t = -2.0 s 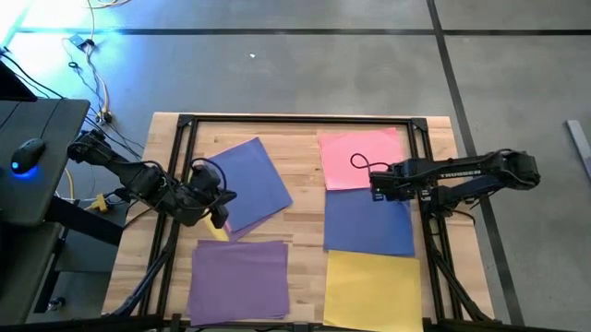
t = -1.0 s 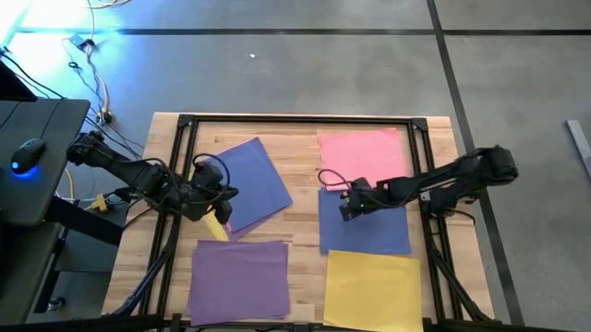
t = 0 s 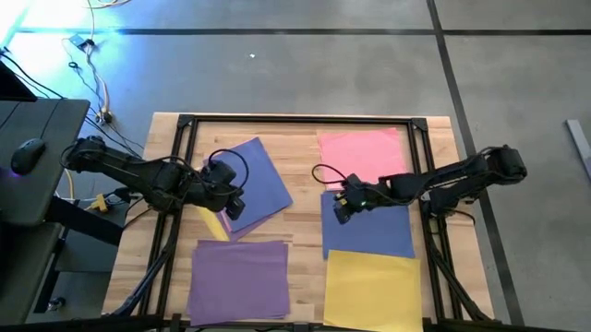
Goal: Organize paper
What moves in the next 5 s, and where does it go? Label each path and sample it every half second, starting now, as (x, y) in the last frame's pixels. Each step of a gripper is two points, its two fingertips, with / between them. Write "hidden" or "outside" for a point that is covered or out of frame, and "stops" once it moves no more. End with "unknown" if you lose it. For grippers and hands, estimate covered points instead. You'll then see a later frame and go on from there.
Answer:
blue paper sheet: (247, 182) (247, 182) (247, 182) (251, 183) (252, 183) (252, 184) (252, 186) (254, 188) (255, 188) (259, 185) (262, 185)
robot's left gripper: (243, 190)/(244, 191) (241, 203)/(242, 204) (240, 208)/(241, 209) (241, 205)/(242, 206) (241, 200)/(241, 201) stops
robot's right gripper: (333, 206)/(334, 205) (290, 212)/(290, 201) (275, 212)/(273, 201) (281, 208)/(281, 207) (284, 207)/(283, 204) (270, 215)/(269, 199) (272, 211)/(272, 210) (280, 215)/(280, 215) (297, 220)/(289, 209) (300, 217)/(299, 215) (294, 231)/(294, 231)

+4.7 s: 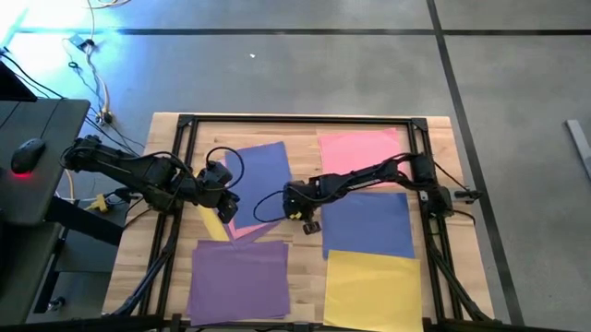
blue paper sheet: (260, 184) (263, 186) (266, 189) (272, 190) (283, 190) (284, 194) (322, 201) (343, 212) (359, 224) stops
robot's left gripper: (238, 198)/(239, 199) (238, 198)/(239, 199) (238, 198)/(239, 199) (239, 198)/(240, 199) (237, 194)/(238, 195) (221, 174)/(221, 174) (219, 166)/(219, 166) (227, 172)/(227, 172) (263, 194)/(263, 194) (272, 209)/(272, 209) (271, 212)/(271, 212)
robot's right gripper: (296, 215)/(296, 215) (291, 221)/(291, 220) (296, 227)/(289, 210) (301, 224)/(299, 216) (290, 212)/(290, 212) (291, 190)/(291, 190) (360, 181)/(360, 181) (379, 190)/(379, 190) (409, 215)/(409, 215) (395, 227)/(395, 227) (397, 207)/(397, 207)

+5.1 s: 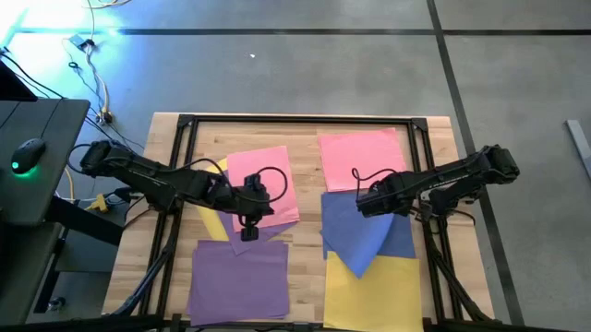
blue paper sheet: (359, 228) (348, 231) (341, 232) (349, 230) (357, 227) (366, 222) (363, 219) (365, 219) (368, 220) (366, 222) (363, 224)
robot's left gripper: (274, 213)/(274, 213) (305, 244)/(304, 246) (314, 244)/(309, 255) (310, 234)/(309, 237) (313, 212)/(313, 214) (316, 197)/(316, 198) (314, 220)/(314, 221) (314, 221)/(314, 223) (312, 222)/(312, 223) (309, 224)/(309, 225) (308, 224)/(308, 226)
robot's right gripper: (400, 207)/(400, 207) (385, 213)/(385, 213) (378, 211)/(378, 211) (379, 218)/(379, 218) (386, 241)/(386, 241) (399, 236)/(399, 236) (395, 236)/(395, 236) (391, 235)/(391, 235) (409, 243)/(409, 243) (402, 236)/(406, 236) (397, 245)/(403, 244)

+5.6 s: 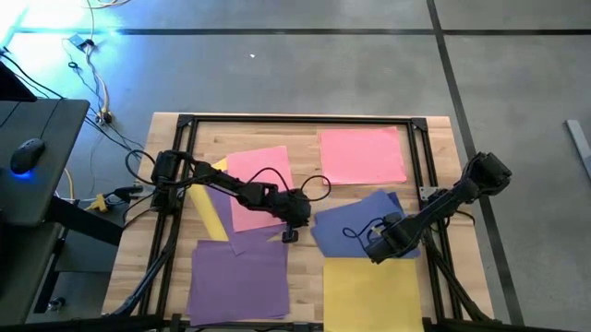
robot's left gripper: (308, 223)/(308, 225) (312, 227)/(312, 228) (312, 210)/(312, 212) (311, 218)/(311, 220) (309, 218)/(308, 220) (301, 223)/(300, 224) (301, 231)/(301, 232) (309, 223)/(309, 225) (312, 203)/(312, 204) (307, 206)/(307, 207) (311, 227)/(311, 227)
robot's right gripper: (401, 246)/(402, 246) (399, 246)/(399, 246) (397, 244)/(397, 244) (391, 240)/(391, 240) (398, 244)/(398, 244) (393, 235)/(393, 235) (397, 233)/(397, 233) (391, 232)/(391, 232) (387, 237)/(387, 237) (390, 238)/(392, 239) (387, 243)/(399, 246)

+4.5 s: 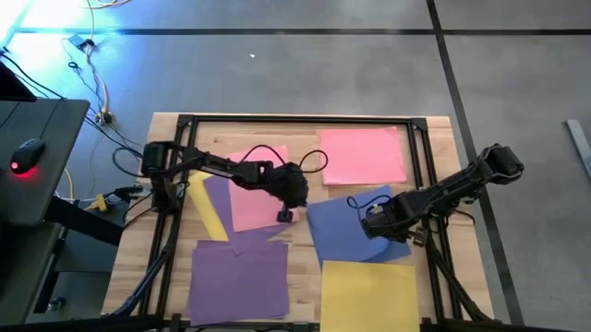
blue paper sheet: (354, 227) (356, 227) (358, 227) (358, 225) (359, 223) (362, 222) (365, 222) (368, 221) stops
blue paper stack: (358, 231) (358, 231) (358, 230) (357, 227) (359, 224) (362, 224) (365, 224) (368, 223) stops
robot's left gripper: (307, 206)/(307, 207) (311, 227)/(311, 227) (313, 225)/(313, 225) (312, 210)/(312, 210) (313, 200)/(313, 200) (310, 212)/(310, 212) (309, 216)/(309, 216) (309, 216)/(309, 216) (307, 210)/(307, 210) (286, 197)/(286, 197) (281, 198)/(281, 198)
robot's right gripper: (390, 238)/(392, 239) (387, 243)/(399, 246) (373, 236)/(387, 236) (368, 235)/(368, 235) (373, 231)/(373, 231) (384, 228)/(384, 228) (381, 228)/(381, 228) (377, 232)/(377, 232) (378, 229)/(378, 229) (368, 274)/(368, 274) (371, 298)/(371, 298)

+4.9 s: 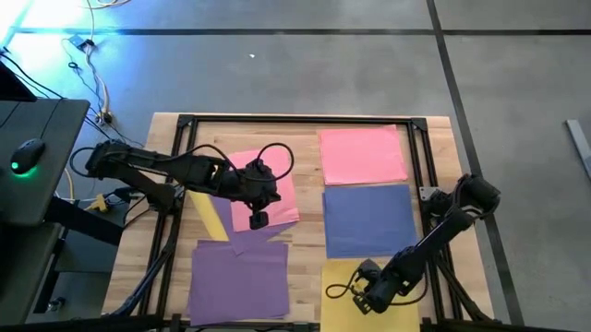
pink paper sheet: (261, 188) (261, 188) (261, 188) (261, 188) (261, 188) (261, 188) (264, 190) (274, 178) (284, 168) (294, 169) (303, 174)
robot's left gripper: (281, 198)/(281, 198) (281, 198)/(281, 198) (277, 205)/(277, 205) (278, 210)/(278, 218) (240, 208)/(244, 215) (227, 221)/(231, 228) (227, 227)/(232, 233) (224, 206)/(229, 212) (245, 166)/(249, 176) (280, 164)/(281, 180) (285, 181)/(285, 181)
robot's right gripper: (370, 299)/(370, 299) (374, 295)/(374, 295) (373, 288)/(373, 288) (364, 283)/(364, 283) (314, 224)/(316, 220) (289, 221)/(287, 208) (295, 218)/(294, 215) (295, 207)/(295, 207) (306, 181)/(306, 181) stops

